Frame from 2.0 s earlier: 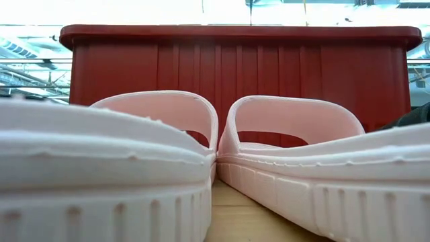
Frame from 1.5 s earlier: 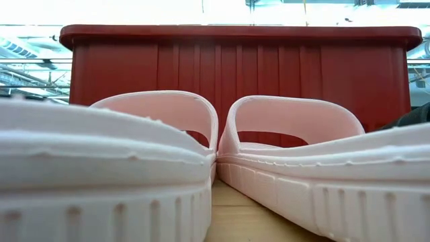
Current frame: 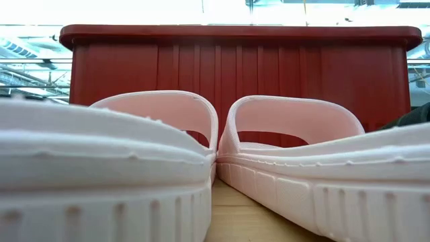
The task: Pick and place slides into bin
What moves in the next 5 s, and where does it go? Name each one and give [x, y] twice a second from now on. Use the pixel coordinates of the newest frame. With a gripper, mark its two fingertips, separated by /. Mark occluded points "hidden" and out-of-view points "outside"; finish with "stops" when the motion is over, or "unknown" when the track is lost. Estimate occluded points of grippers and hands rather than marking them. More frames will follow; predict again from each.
black slide sandal: [417, 140] [417, 140] [417, 140] [417, 138] [416, 136] [415, 130] [412, 111] [393, 66] [328, 16] [263, 6] [259, 6]
right gripper: outside outside outside outside [403, 116]/[422, 127] [408, 107]/[425, 120] [411, 91]/[427, 106] outside outside outside outside

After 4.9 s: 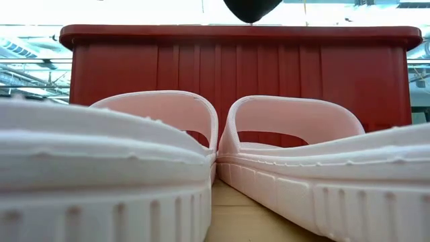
black slide sandal: [253, 3] [275, 13] hidden hidden hidden hidden hidden hidden hidden hidden hidden
red plastic bin: [240, 97] [240, 97] [240, 97] [240, 97] [240, 97] [246, 95] [252, 93] [252, 92] [253, 92] [253, 92] [260, 91]
left gripper: outside outside [144, 0]/[144, 11] [144, 7]/[143, 18] [152, 15]/[149, 24] stops
right gripper: outside outside [282, 50]/[294, 57] [290, 74]/[303, 79] [286, 93]/[301, 98] [287, 103]/[302, 108] [288, 108]/[304, 113] [287, 108]/[305, 113] [285, 108]/[306, 113] [286, 101]/[310, 107] [291, 96]/[315, 102]

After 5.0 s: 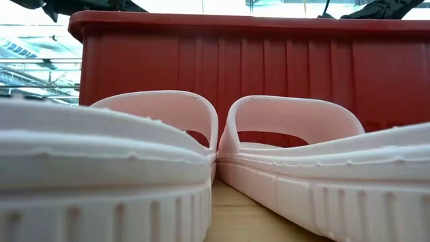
right gripper: [292, 96]/[316, 101] [292, 96]/[316, 101] [292, 96]/[316, 101] [308, 85]/[331, 90] [327, 73]/[349, 78] [345, 62]/[367, 67] [318, 46]/[338, 52] [296, 34]/[314, 39] outside outside outside

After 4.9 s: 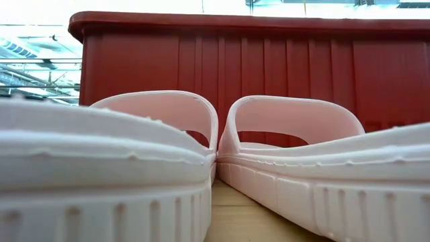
right gripper: outside outside outside outside outside outside outside outside [276, 71]/[301, 87] [270, 93]/[289, 114] [275, 108]/[294, 135]

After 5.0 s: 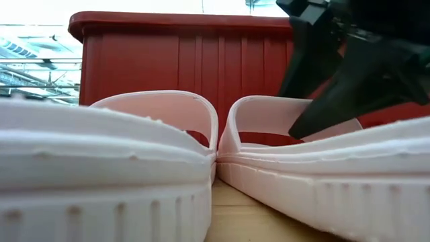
pink slide sandal: [324, 165] [326, 156] [329, 146] [305, 109] [275, 64] [245, 20] [228, 4] hidden hidden hidden hidden
pink slide sandal: [107, 169] [115, 169] [123, 168] [127, 168] [130, 169] stops
right gripper: [275, 108]/[294, 135] [266, 106]/[276, 130] [257, 105]/[258, 124] outside outside outside outside outside [242, 57]/[252, 66] [262, 94]/[274, 101] [270, 111]/[282, 118]

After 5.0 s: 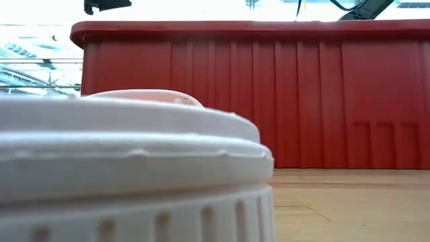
left gripper: [129, 0]/[132, 5] [131, 0]/[133, 4] [132, 0]/[134, 4] [134, 0]/[135, 4] [137, 0]/[135, 5] [139, 0]/[135, 6] outside outside outside outside outside
right gripper: [270, 111]/[282, 118] [272, 113]/[288, 120] [274, 116]/[294, 122] [274, 116]/[295, 121] [269, 112]/[292, 117] [266, 105]/[289, 110] [267, 85]/[289, 91] [267, 65]/[289, 71] outside outside outside

